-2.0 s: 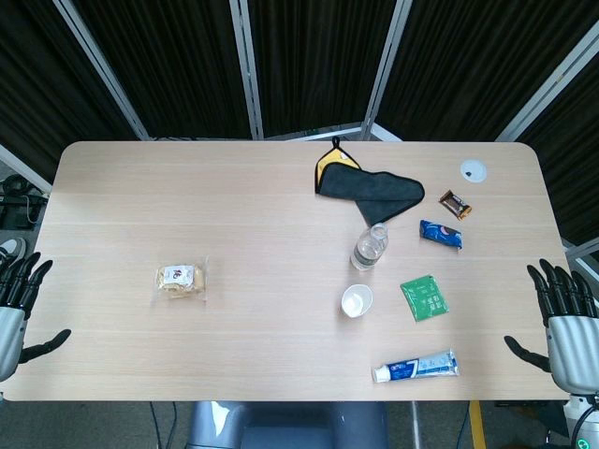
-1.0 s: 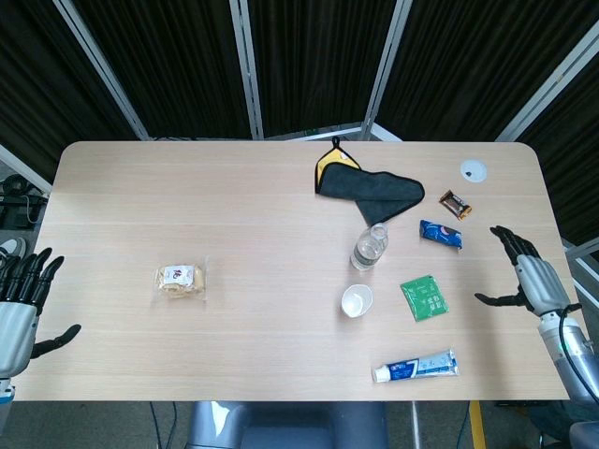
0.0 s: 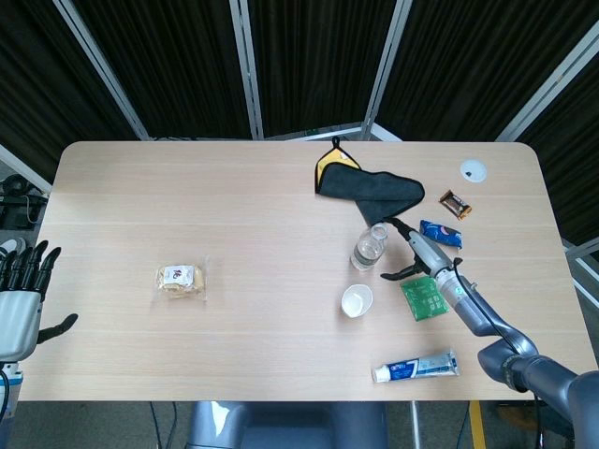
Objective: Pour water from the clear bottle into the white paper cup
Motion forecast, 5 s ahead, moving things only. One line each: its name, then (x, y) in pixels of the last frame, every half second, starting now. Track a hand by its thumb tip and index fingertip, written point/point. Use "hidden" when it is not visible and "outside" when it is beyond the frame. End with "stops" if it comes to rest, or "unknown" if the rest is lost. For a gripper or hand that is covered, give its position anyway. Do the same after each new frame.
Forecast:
clear plastic bottle: (370, 247) (370, 247) (372, 245) (378, 241) (422, 238) (451, 262) (434, 275) (420, 278) (421, 273) stops
left robot hand: (76, 316)/(60, 249) (75, 316)/(59, 248) (76, 315)/(60, 247) (76, 314)/(61, 246) (81, 321)/(68, 252) stops
right robot hand: (381, 275)/(384, 219) (366, 268)/(372, 214) (360, 260)/(368, 216) (363, 249)/(368, 225) (404, 249)/(408, 224) (435, 274)/(437, 245) (429, 291)/(425, 256) (419, 291)/(410, 257) (419, 288)/(407, 254) stops

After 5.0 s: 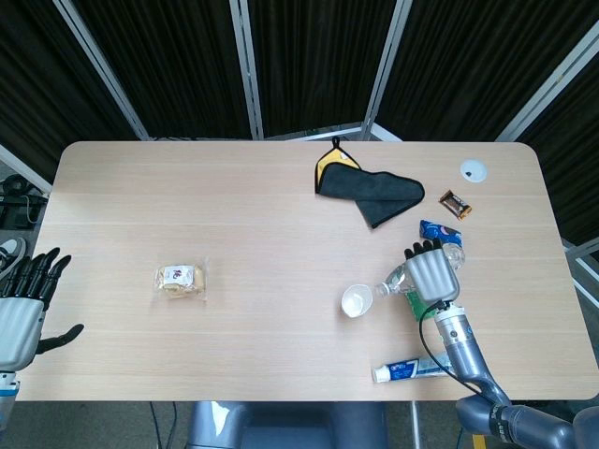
clear plastic bottle: (423, 269) (424, 268) (424, 268) (422, 269) (421, 269) (419, 271) (406, 268) (404, 257) (395, 249) (389, 247) (391, 252)
right robot hand: (420, 285)/(406, 253) (421, 284)/(407, 252) (421, 284)/(407, 252) (418, 285)/(404, 254) (417, 285)/(404, 254) (416, 287)/(402, 254) (403, 285)/(400, 249) (391, 270)/(397, 240) (379, 258)/(388, 233) (375, 254)/(383, 230) (380, 268)/(393, 215)

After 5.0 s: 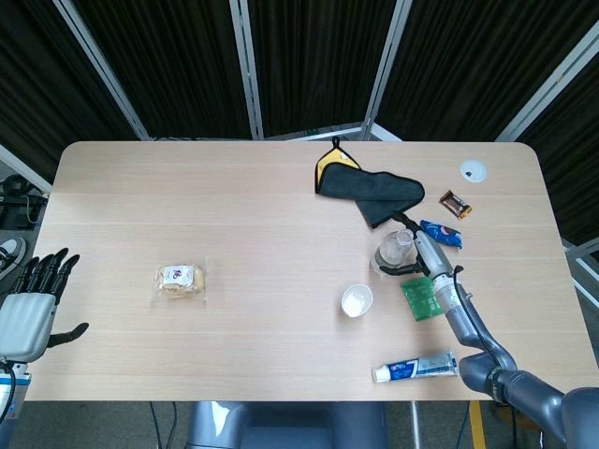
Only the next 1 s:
left robot hand: (87, 325)/(79, 255) (85, 328)/(74, 258) (80, 334)/(66, 265)
right robot hand: (380, 268)/(393, 215) (412, 285)/(415, 225) (480, 308)/(492, 242)

